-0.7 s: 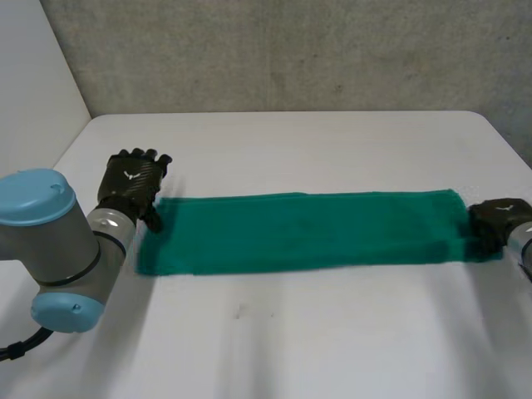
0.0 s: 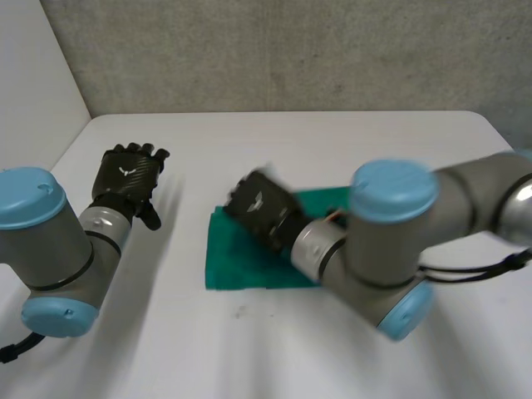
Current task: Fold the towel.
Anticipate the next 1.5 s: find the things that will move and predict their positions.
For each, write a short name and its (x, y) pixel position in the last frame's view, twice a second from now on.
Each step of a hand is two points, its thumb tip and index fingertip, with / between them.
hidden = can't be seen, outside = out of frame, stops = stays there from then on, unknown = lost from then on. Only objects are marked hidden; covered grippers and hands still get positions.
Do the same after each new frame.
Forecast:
green towel: (290, 239) (288, 245) (285, 250) (272, 251)
left robot hand: (155, 227)/(166, 155) (171, 232)/(185, 158) (190, 230)/(204, 153) (238, 207)/(248, 126)
right robot hand: (260, 246)/(226, 209) (339, 252)/(308, 194) (338, 231)/(313, 176) (313, 236)/(286, 164)

